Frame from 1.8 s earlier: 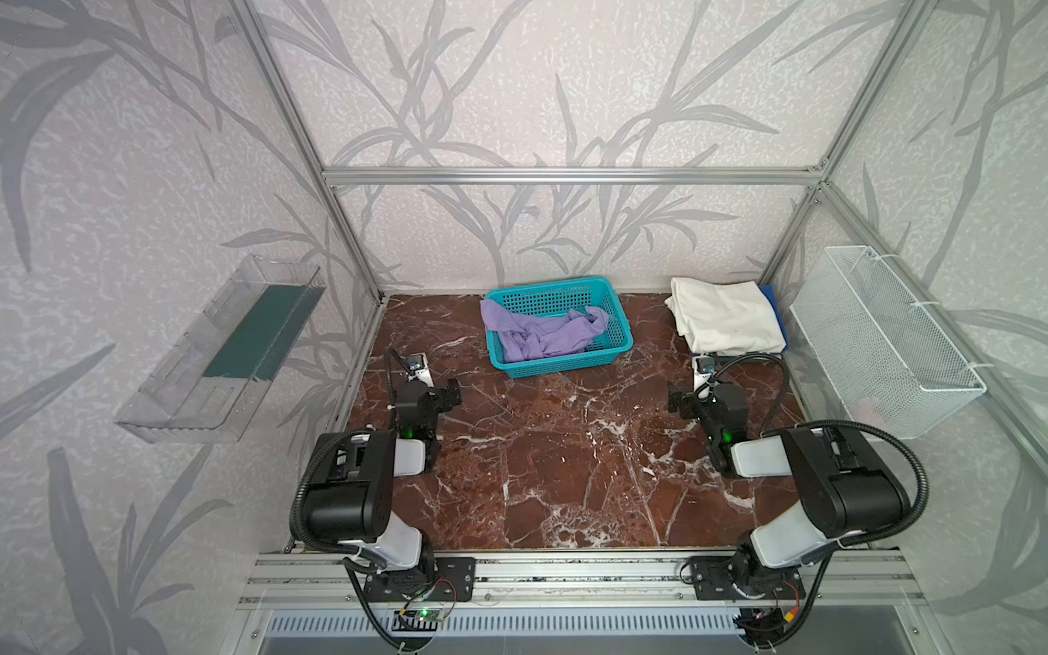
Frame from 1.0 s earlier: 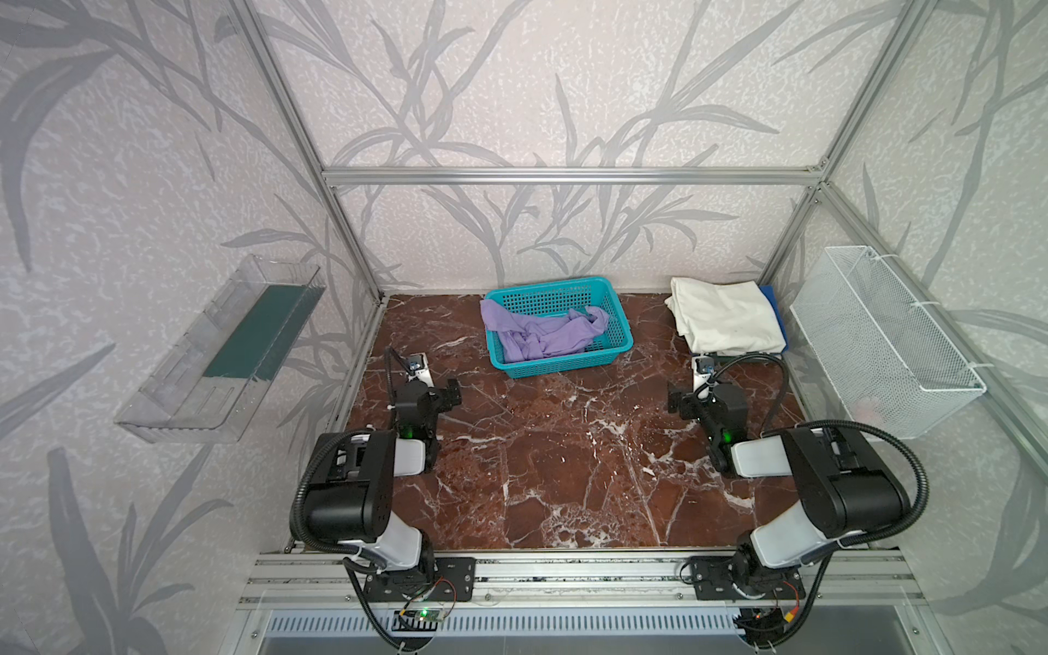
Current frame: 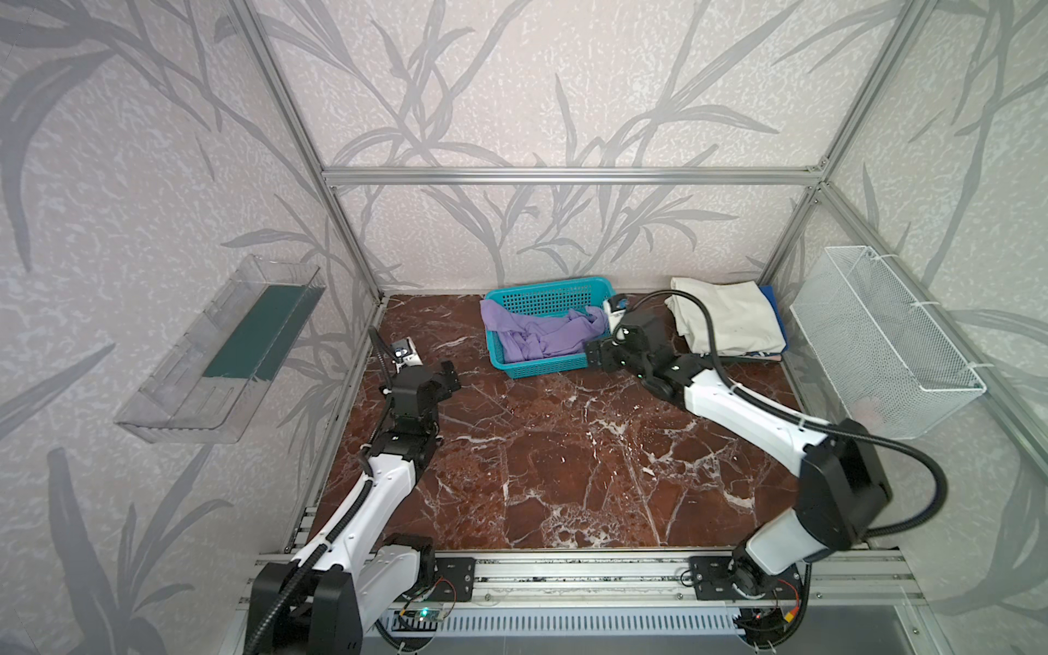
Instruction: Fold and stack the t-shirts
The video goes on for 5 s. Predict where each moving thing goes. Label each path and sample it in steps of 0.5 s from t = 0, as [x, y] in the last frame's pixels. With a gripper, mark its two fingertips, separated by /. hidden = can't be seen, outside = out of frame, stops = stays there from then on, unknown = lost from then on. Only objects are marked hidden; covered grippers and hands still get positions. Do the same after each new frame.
purple t-shirt: [542, 331] [542, 331] [544, 331] [548, 330] [564, 311] [658, 308] [727, 334] [764, 409] [763, 467] [736, 478] [724, 487]
teal plastic basket: [558, 324] [558, 324] [561, 323] [566, 322] [568, 321] [567, 319] [565, 319] [527, 327] [483, 329] [415, 326] [389, 323]
robot's left gripper: [401, 373]/[444, 358] [422, 368]/[465, 356] [426, 368]/[468, 357] [429, 359]/[467, 349] [445, 358]/[481, 350] [491, 341]/[527, 343] [562, 339]/[592, 355] [567, 351]/[586, 361] [535, 343]/[538, 344] [463, 333]/[467, 333] [438, 324]/[442, 325]
robot's right gripper: [583, 344]/[622, 333] [529, 341]/[563, 326] [532, 352]/[564, 339] [560, 338]/[562, 337] [580, 285]/[584, 285] [711, 253]/[716, 253] [805, 274]/[811, 275] [864, 335]/[870, 336] [759, 387]/[764, 387] [723, 422]/[726, 422] [699, 435]/[703, 436]

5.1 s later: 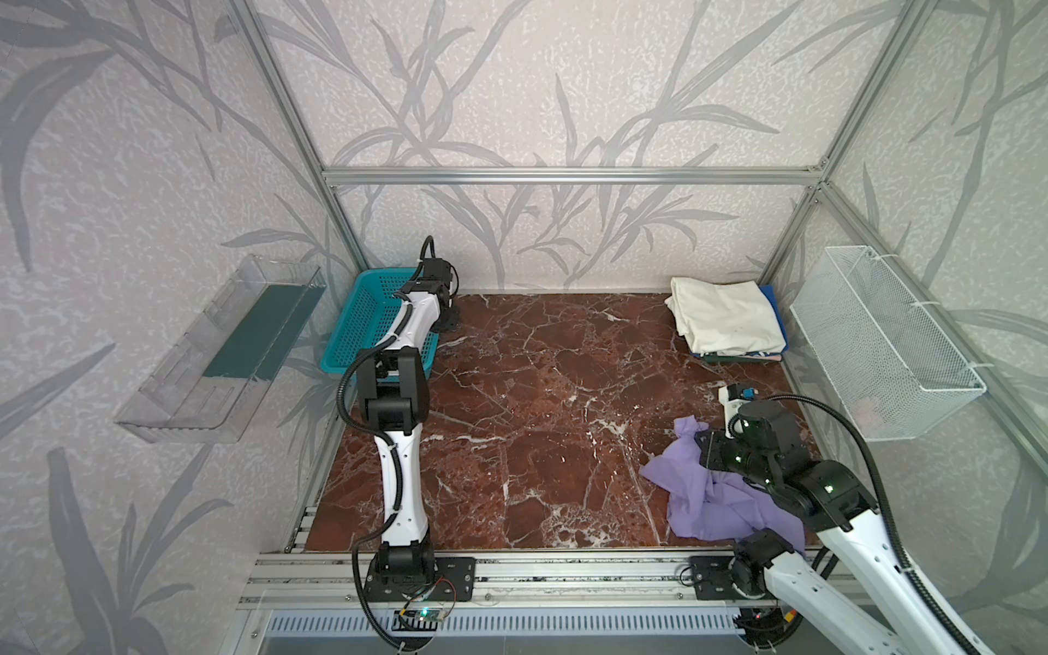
purple t-shirt: [720, 490] [704, 475] [651, 439] [623, 419] [627, 420] [620, 419] [605, 413] [602, 401] [589, 399] [584, 397] [582, 394]
robot's left gripper: [437, 324]/[445, 325] [445, 324]/[484, 330] [462, 348]/[499, 352] [519, 394]/[548, 402] [548, 391]/[570, 398] [569, 388]/[570, 388] [534, 376]/[534, 377] [520, 349]/[521, 350] [519, 347]/[520, 347] [519, 351]/[520, 351] [517, 358]/[518, 358]
robot's right gripper: [696, 436]/[700, 437] [643, 405]/[646, 405] [579, 338]/[615, 338] [647, 428]/[680, 430] [662, 489]/[690, 496] [676, 464]/[679, 464] [672, 433]/[674, 433] [656, 388]/[679, 392] [613, 426]/[638, 425] [588, 444]/[605, 440] [599, 434]/[613, 431]

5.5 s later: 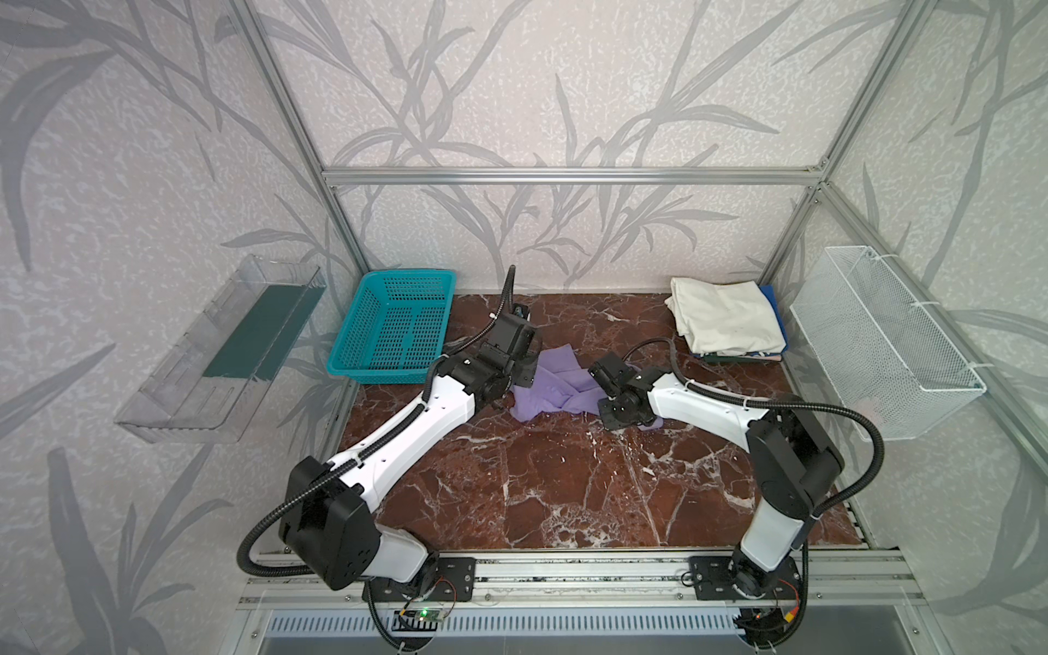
purple t-shirt: [580, 391] [575, 393] [573, 334] [572, 358] [570, 419] [561, 425] [550, 414] [545, 409] [545, 409] [550, 413] [555, 422]
robot's left gripper: [517, 357]/[518, 358] [509, 341]/[510, 341] [492, 255]/[493, 255] [469, 315]/[470, 315] [447, 330]/[449, 330] [478, 329]/[483, 329] [478, 322]/[515, 317] [481, 400]/[518, 401] [481, 440]/[512, 440] [498, 465]/[531, 466] [492, 422]/[528, 421]
robot's right gripper: [616, 417]/[618, 417] [627, 385]/[629, 385] [657, 293]/[659, 292] [716, 304]/[718, 304] [745, 307]/[748, 307] [657, 320]/[680, 320] [643, 340]/[681, 345] [614, 438]/[653, 436] [620, 443]/[659, 442] [638, 421]/[676, 423] [641, 400]/[681, 402]

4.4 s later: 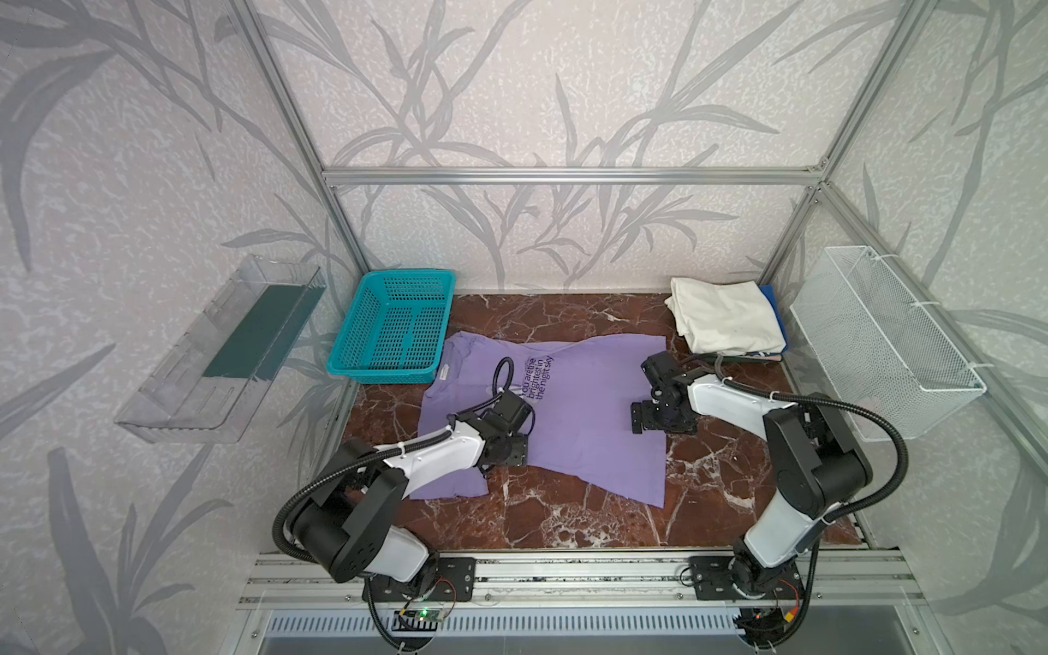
robot's left gripper: [492, 455]/[521, 455] [497, 438]/[535, 437] [502, 407]/[529, 409] [513, 390]/[526, 392] [517, 389]/[518, 389] [521, 382]/[522, 382] [524, 376]/[525, 377] [522, 369]/[523, 369] [514, 363]/[515, 363] [510, 362]/[511, 363] [501, 386]/[502, 386]
robot's right gripper: [635, 427]/[674, 429] [639, 408]/[678, 409] [652, 391]/[694, 395] [656, 393]/[697, 395] [638, 356]/[674, 357] [636, 329]/[662, 332] [635, 325]/[656, 330] [646, 331]/[648, 332] [652, 337]/[653, 337] [661, 343]/[663, 343] [662, 365]/[663, 365]

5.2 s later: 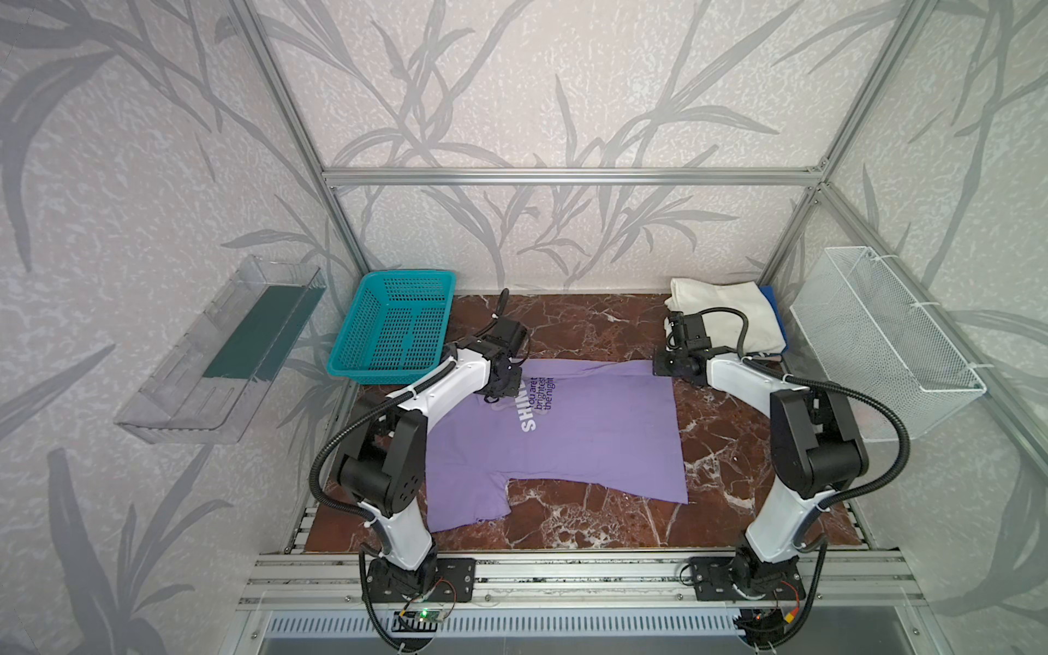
robot's left gripper: [499, 387]/[500, 387] [496, 401]/[497, 401] [488, 406]/[504, 407] [472, 402]/[489, 400] [478, 403]/[489, 400] [479, 398]/[488, 395] [480, 400]/[483, 398] [473, 401]/[480, 399] [480, 401]/[483, 399] [478, 400]/[479, 400] [468, 412]/[469, 412]
robot's right gripper: [662, 360]/[663, 360] [658, 371]/[675, 372] [658, 373]/[678, 377] [620, 388]/[641, 390] [618, 383]/[638, 385] [624, 377]/[642, 379] stops

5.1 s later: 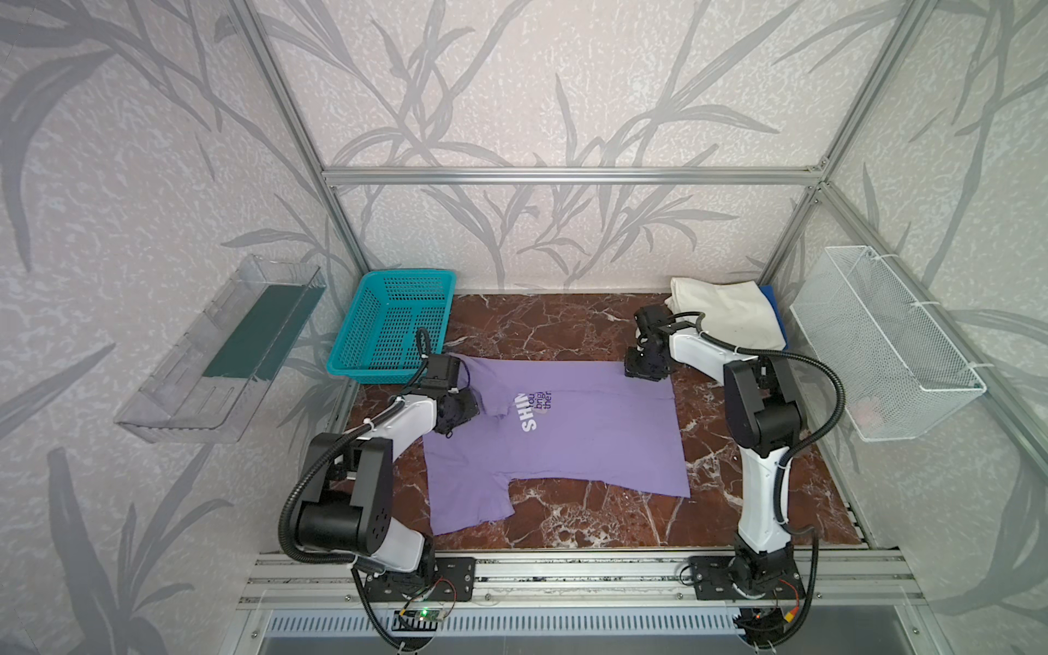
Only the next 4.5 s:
robot's left gripper: [464, 413]/[465, 412] [456, 414]/[457, 414] [445, 425]/[461, 417] [448, 419]/[484, 401] [457, 408]/[487, 385] [460, 425]/[493, 405] [456, 483]/[491, 465] [453, 518]/[489, 498] [453, 515]/[480, 499] [465, 503]/[467, 503]
robot's right gripper: [626, 372]/[641, 375] [626, 367]/[641, 369] [631, 364]/[647, 367] [624, 359]/[659, 365] [651, 386]/[690, 395] [672, 411]/[713, 422] [672, 454]/[710, 473] [668, 467]/[702, 490] [677, 476]/[695, 488] [686, 481]/[688, 483]

